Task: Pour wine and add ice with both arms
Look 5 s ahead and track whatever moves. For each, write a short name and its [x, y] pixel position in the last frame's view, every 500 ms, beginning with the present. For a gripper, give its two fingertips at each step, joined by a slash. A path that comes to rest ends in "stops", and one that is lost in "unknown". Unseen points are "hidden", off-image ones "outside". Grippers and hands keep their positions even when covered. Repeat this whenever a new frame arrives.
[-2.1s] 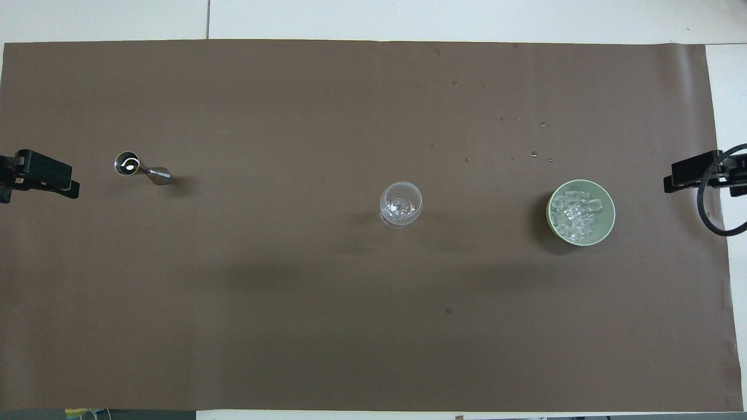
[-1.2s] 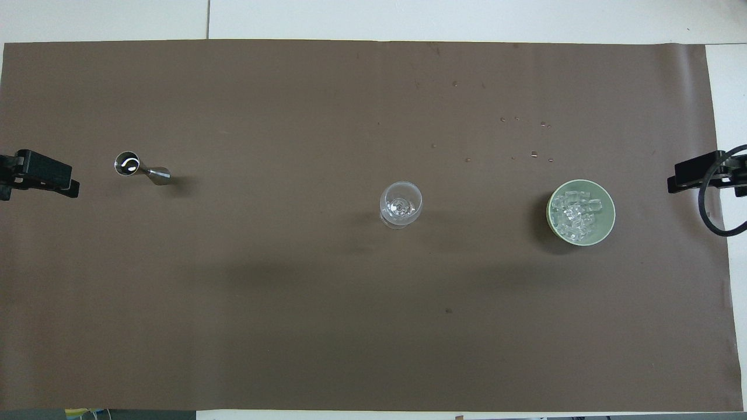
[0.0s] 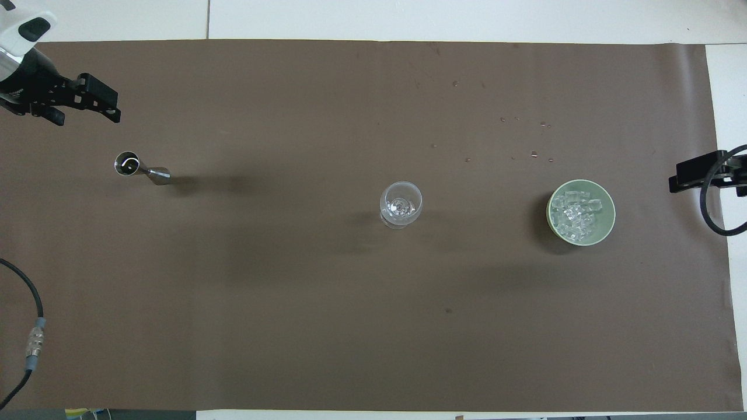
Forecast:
robot's left gripper: [115, 118]/[62, 121] [99, 143]/[49, 169] [95, 162]/[52, 196] [91, 169]/[49, 204] [95, 175]/[55, 211] [95, 180]/[55, 216] [102, 179]/[64, 216] [102, 180]/[76, 222] [98, 164]/[82, 209] [88, 159]/[82, 202] [106, 167]/[106, 206]

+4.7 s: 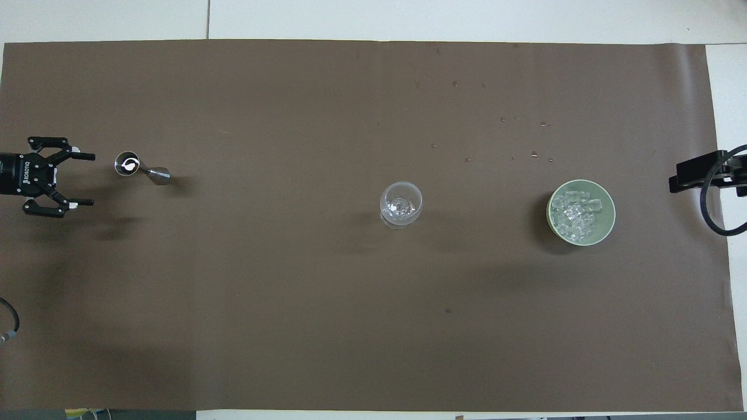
steel jigger: [141, 169] [141, 169] [141, 169] [141, 169] [141, 169] [141, 169] [144, 166] [141, 159] [138, 152] [165, 159] [235, 175]
robot's left gripper: [94, 159]/[92, 201] [112, 168]/[115, 207] [119, 160]/[130, 198] [132, 157]/[146, 193] [136, 154]/[152, 190] [142, 158]/[158, 192] [150, 164]/[154, 172] [155, 154]/[159, 162] [138, 139]/[143, 148] [176, 153]/[179, 165] [244, 176]/[245, 189]

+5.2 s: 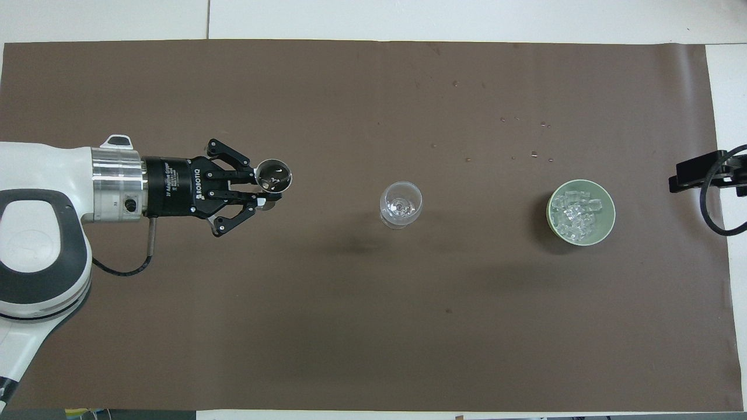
steel jigger: [272, 180] [335, 178] [363, 189] [373, 198] [376, 201] [377, 199] [381, 200] [384, 192] [387, 195] [386, 195] [375, 187]
robot's left gripper: [277, 180]/[279, 192] [328, 176]/[331, 188] [349, 184]/[350, 196] [363, 195]/[363, 207] [356, 189]/[356, 201] [359, 185]/[358, 196] [361, 185]/[358, 196] [362, 175]/[359, 186] [366, 181]/[363, 192] [365, 184]/[361, 195] [360, 177]/[359, 189]

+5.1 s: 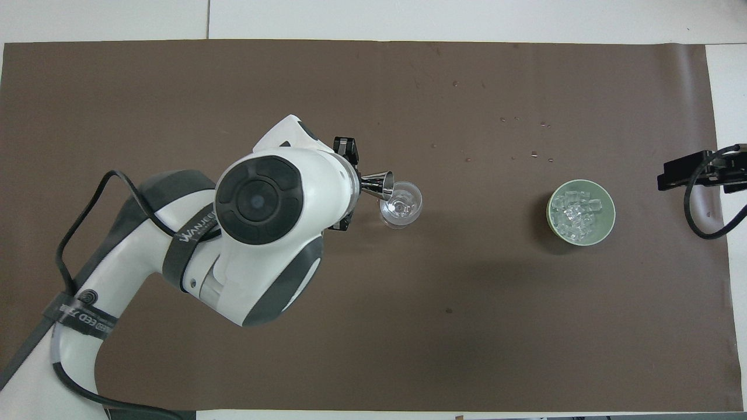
steel jigger: [371, 183] [316, 156] [203, 135] [140, 137] [131, 151] [141, 170] [142, 176] [145, 185] stops
robot's left gripper: [353, 173]/[353, 185] [304, 151]/[304, 163] [202, 133]/[206, 143] [146, 134]/[152, 143] [138, 146]/[145, 153] [149, 166]/[156, 172] [144, 166]/[151, 172] [151, 174]/[159, 181] [135, 167]/[164, 194] [138, 181]/[162, 214] [121, 191]/[139, 230]
robot's right gripper: [723, 184]/[661, 182] [673, 196]/[620, 198] [623, 171]/[576, 176] [605, 183]/[570, 189] [594, 194]/[562, 200] [597, 198]/[566, 206] [596, 200]/[567, 211] [591, 204]/[565, 213] [589, 206]/[564, 215] [581, 211]/[568, 216] [579, 211]/[569, 215]

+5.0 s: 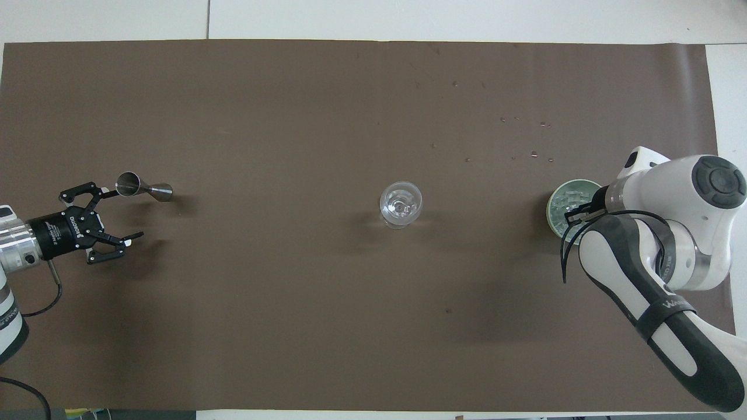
clear ice cube: [575, 217] [577, 196] [580, 177] hidden hidden hidden hidden hidden hidden [400, 205] [400, 205]
robot's left gripper: [121, 191]/[139, 230] [57, 168]/[64, 214] [11, 143]/[6, 193] [63, 132]/[31, 175] [80, 168]/[26, 188] [68, 178]/[7, 189] [71, 204]/[8, 212] [72, 200]/[9, 208] stops
robot's right gripper: [579, 211]/[569, 215] [593, 194]/[582, 198] [572, 168]/[559, 172] [476, 169]/[461, 170] [403, 186]/[388, 186] [407, 192]/[393, 193] [412, 203]/[398, 203] [414, 203]/[396, 204] [422, 193]/[400, 194] [504, 174]/[450, 169] [659, 176]/[593, 170]

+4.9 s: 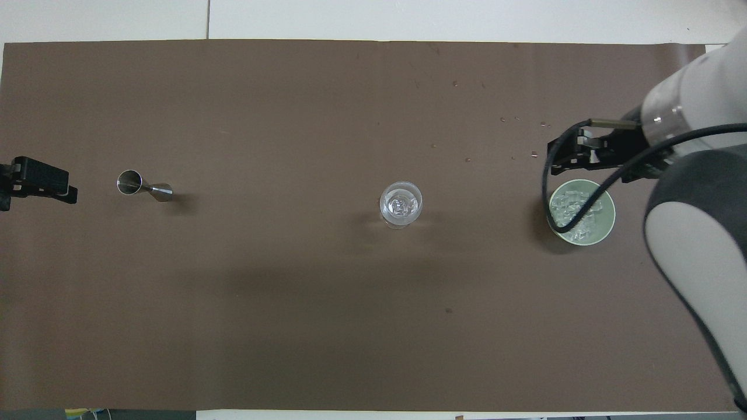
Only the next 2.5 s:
robot's right gripper: [616, 174]/[551, 167] [720, 185]/[654, 182] outside/[700, 189] outside/[708, 200] outside/[712, 204] outside/[713, 204]

